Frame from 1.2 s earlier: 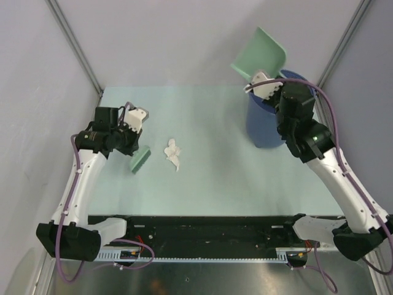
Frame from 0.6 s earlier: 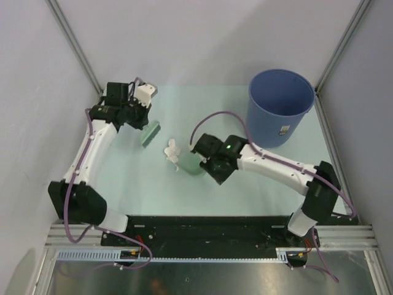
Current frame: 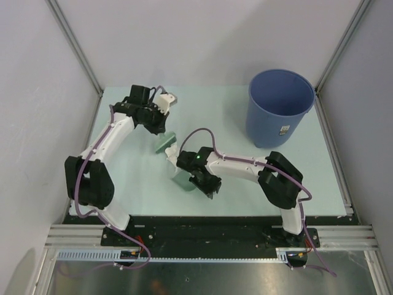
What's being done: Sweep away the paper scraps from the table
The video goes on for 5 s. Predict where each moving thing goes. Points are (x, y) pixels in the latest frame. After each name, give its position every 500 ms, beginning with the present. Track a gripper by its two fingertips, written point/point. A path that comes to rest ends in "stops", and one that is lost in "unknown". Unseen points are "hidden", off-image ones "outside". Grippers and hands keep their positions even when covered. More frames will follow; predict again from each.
green dustpan: (187, 177) (189, 171) (199, 137) (237, 107) (271, 83) (305, 59) (266, 80) (225, 117) (184, 154) (181, 157) (181, 157)
green hand brush: (164, 140) (162, 147) (137, 143) (136, 142) (135, 142) (134, 141) (133, 138) (133, 134) (132, 131) hidden (188, 154)
crumpled white paper scrap: (174, 157) (189, 171) (197, 141) hidden hidden hidden hidden hidden hidden hidden hidden
robot's left gripper: (165, 131)/(165, 131) (157, 137)/(157, 137) (137, 134)/(137, 134) (136, 134)/(136, 134) (136, 134)/(136, 134) (135, 133)/(135, 133) (130, 124)/(130, 124) (128, 121)/(128, 121) (135, 122)/(135, 122) (166, 126)/(166, 126) (190, 142)/(193, 148)
robot's right gripper: (212, 196)/(216, 193) (210, 187)/(213, 184) (223, 159)/(227, 155) (300, 114)/(307, 112) (331, 100)/(333, 94) (339, 77)/(342, 72) (246, 94)/(253, 90) (200, 170)/(204, 167) (188, 179)/(204, 169) (206, 147)/(226, 138) (248, 137)/(272, 136)

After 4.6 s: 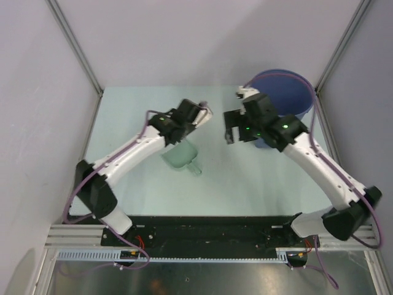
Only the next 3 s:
robot's left gripper: (175, 128)/(175, 128) (191, 141)/(197, 155) (197, 145)/(201, 166) (150, 159)/(156, 177) (128, 149)/(148, 155) (126, 146)/(146, 148) (126, 142)/(147, 144)
robot's right gripper: (225, 137)/(248, 132) (253, 137)/(277, 135) (238, 151)/(254, 142) (252, 161)/(270, 159) (276, 155)/(295, 160) (283, 154)/(301, 160) (277, 145)/(296, 149)

